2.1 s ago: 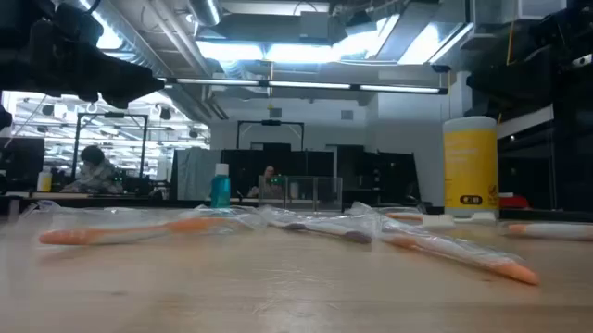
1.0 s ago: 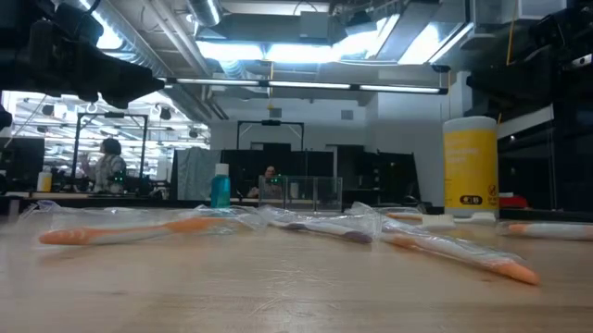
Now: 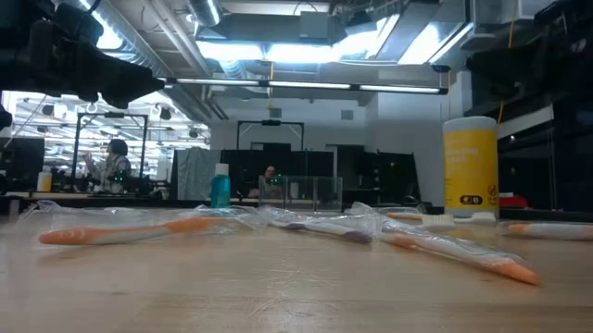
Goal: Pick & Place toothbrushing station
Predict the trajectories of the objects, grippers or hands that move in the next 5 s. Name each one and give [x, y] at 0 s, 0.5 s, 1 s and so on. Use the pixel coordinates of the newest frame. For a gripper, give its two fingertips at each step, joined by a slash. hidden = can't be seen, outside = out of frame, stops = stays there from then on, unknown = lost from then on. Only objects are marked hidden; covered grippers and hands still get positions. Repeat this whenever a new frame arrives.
robot's left gripper: [164, 87]/[152, 76] [164, 61]/[151, 41] outside outside outside outside [185, 2]/outside [200, 11]/outside [198, 16]/outside outside outside
robot's right gripper: [472, 60]/[466, 64] [474, 18]/[469, 29] outside outside outside [440, 21]/[447, 26] [456, 148]/[463, 149] [472, 182]/[475, 180] [490, 205]/[495, 203] [459, 163]/[466, 165] [456, 137]/[462, 141]

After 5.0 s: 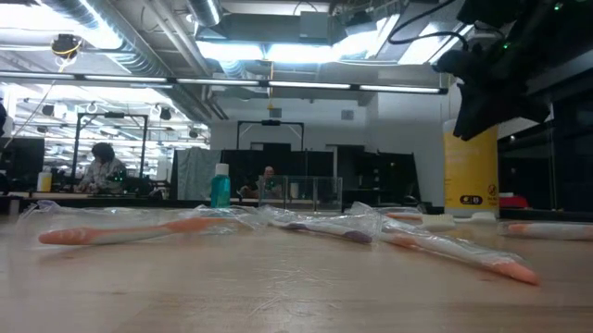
orange and white toothbrush: [441, 217] [441, 217] [441, 217] [441, 217] [441, 217] [442, 217] [429, 86] [364, 15] hidden hidden hidden
robot's left gripper: outside outside [232, 1]/outside outside outside outside outside outside outside outside outside
robot's right gripper: [456, 137]/[462, 141] [465, 138]/[471, 141] [490, 151]/[493, 153] [495, 192]/[501, 192] [484, 214]/[492, 212] [477, 220]/[481, 220] [424, 151]/[424, 152] outside outside outside outside

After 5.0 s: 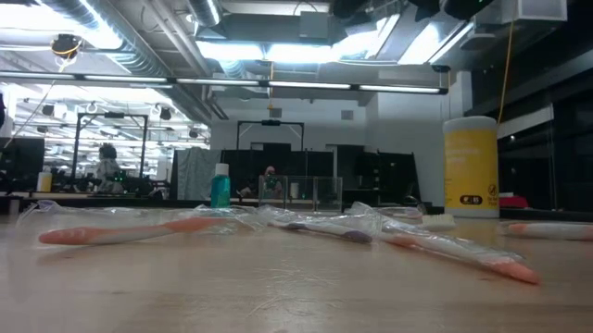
orange and white toothbrush: hidden [279, 2] [278, 3] [255, 19] [244, 79] [250, 110] [257, 142] [258, 159] [266, 176] stops
robot's left gripper: outside outside outside [256, 6]/[256, 6] [246, 68]/[246, 67] [265, 111]/[266, 110] [257, 130]/[258, 129] [258, 141]/[259, 140] [262, 151]/[269, 145] [242, 148]/[253, 142] [218, 145]/[226, 142]

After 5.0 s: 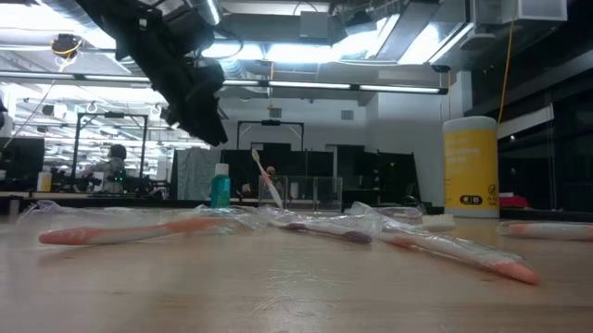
small teal mouthwash bottle: [221, 188] [220, 188] [220, 188] [241, 177] [273, 160] [302, 146] [294, 177] [306, 190] stops
robot's left gripper: [218, 145]/[226, 142] [218, 150]/[227, 146] [216, 177]/[227, 175] [234, 168]/[238, 167] [272, 113]/[276, 110] [299, 141]/[301, 140] [298, 154]/[298, 154] [299, 152]/[299, 152] [299, 125]/[299, 119] [307, 78]/[304, 72] [233, 34]/[231, 30]

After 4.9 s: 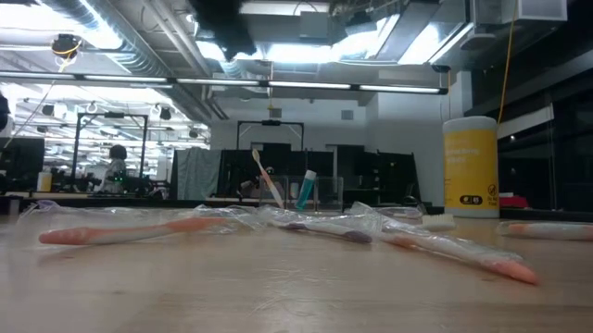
robot's left gripper: [249, 49]/[247, 46] [197, 25]/[194, 18] [186, 18]/[184, 11] [184, 7]/outside outside outside outside outside outside outside outside

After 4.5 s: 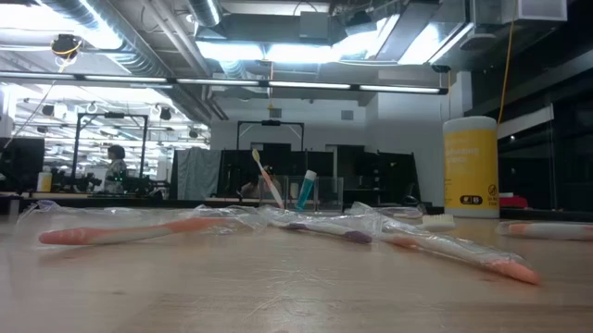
small teal mouthwash bottle: hidden hidden hidden [330, 52] [323, 82] [316, 113] [309, 143] [304, 156] [299, 167] [300, 175] [301, 176]
robot's left gripper: outside outside outside outside outside outside [174, 5]/outside [174, 5]/outside [175, 4]/outside stops
robot's right gripper: outside outside [478, 14]/[488, 31] [340, 33]/[346, 40] [322, 97]/[327, 102] [318, 115]/[322, 117] [312, 128]/[315, 130] [308, 141]/[311, 142] [303, 152]/[307, 153] [302, 159]/[305, 159] [304, 160]/[308, 160]

